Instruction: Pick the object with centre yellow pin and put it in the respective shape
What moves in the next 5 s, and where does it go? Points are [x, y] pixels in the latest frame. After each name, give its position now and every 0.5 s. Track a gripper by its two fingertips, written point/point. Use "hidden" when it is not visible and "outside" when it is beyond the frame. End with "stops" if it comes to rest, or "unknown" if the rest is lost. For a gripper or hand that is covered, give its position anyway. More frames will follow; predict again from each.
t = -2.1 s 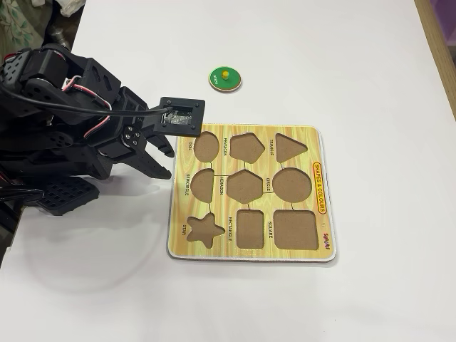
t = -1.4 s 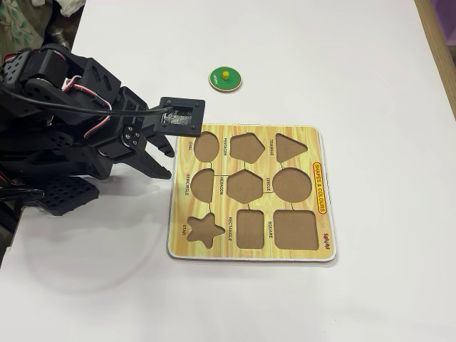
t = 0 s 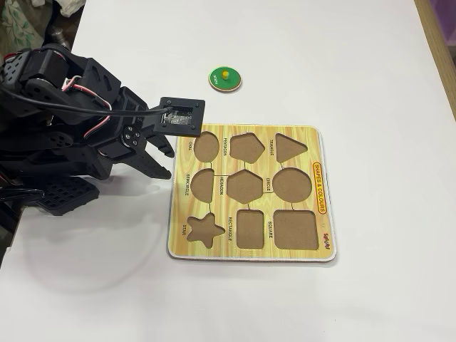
gripper: [175, 160]/[171, 177] [169, 154]/[165, 171] [181, 113]/[182, 130] [208, 58]/[217, 70] [209, 61]/[219, 72] [212, 57]/[222, 67] [218, 69]/[228, 78] [224, 67]/[234, 76] [227, 79]/[237, 88] [227, 85]/[236, 95] [224, 82]/[234, 92]

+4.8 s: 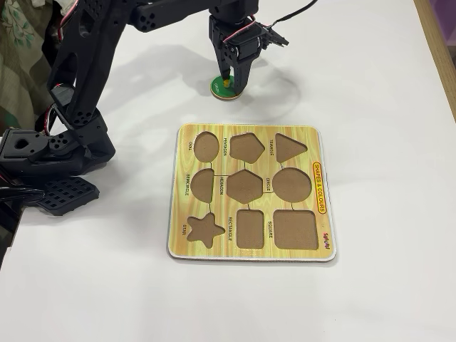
gripper: [225, 83]/[234, 93] [221, 80]/[231, 89] [222, 84]/[231, 94] [221, 89]/[230, 99] [230, 85]/[239, 95] [228, 86]/[237, 96] [228, 86]/[237, 96] [225, 89]/[234, 98] [221, 93]/[230, 103] [221, 93]/[223, 96] [228, 83]/[230, 86]

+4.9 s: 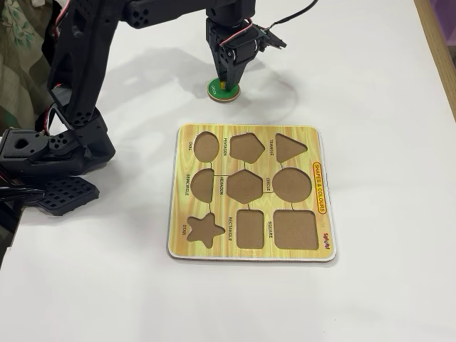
green circle piece with yellow pin: [224, 90] [254, 90] [275, 116] [296, 142] [296, 166] [289, 174] [288, 178] [289, 180] [291, 183] stops
gripper: [225, 86]/[227, 88] [256, 85]/[257, 88] [298, 104]/[299, 107] [305, 132]/[305, 136] [299, 162]/[299, 166] [294, 163]/[294, 167] [291, 170]/[290, 174] [301, 173]/[301, 177] [295, 178]/[295, 182] [295, 183]/[294, 199] [312, 162]/[313, 198]

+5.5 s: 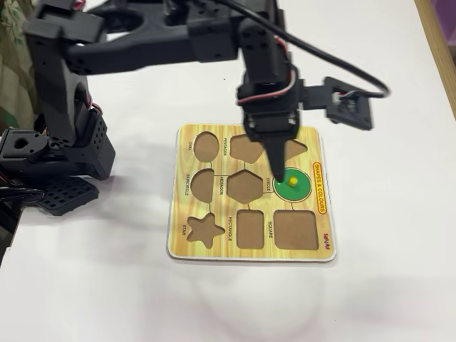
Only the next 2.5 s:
gripper: [281, 144]/[280, 181] [223, 138]/[219, 174] [178, 137]/[171, 173] [165, 143]/[158, 178] [204, 163]/[200, 197] [176, 172]/[171, 205]

